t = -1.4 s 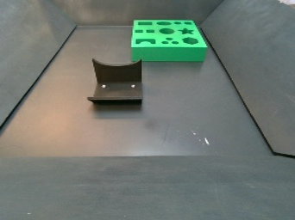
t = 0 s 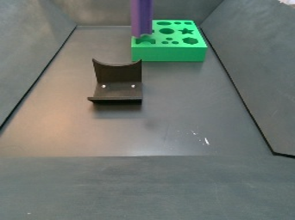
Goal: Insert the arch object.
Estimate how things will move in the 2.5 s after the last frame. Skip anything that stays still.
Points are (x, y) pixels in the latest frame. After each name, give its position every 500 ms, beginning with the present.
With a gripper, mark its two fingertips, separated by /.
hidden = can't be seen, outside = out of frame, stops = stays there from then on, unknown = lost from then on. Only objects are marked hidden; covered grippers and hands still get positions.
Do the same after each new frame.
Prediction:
purple arch peg: (142, 11) (143, 13) (144, 15) (146, 17) (146, 20) (147, 26)
robot gripper: outside outside outside (146, 5)/(146, 3) (146, 12)/(146, 10) (147, 20)/(147, 18)

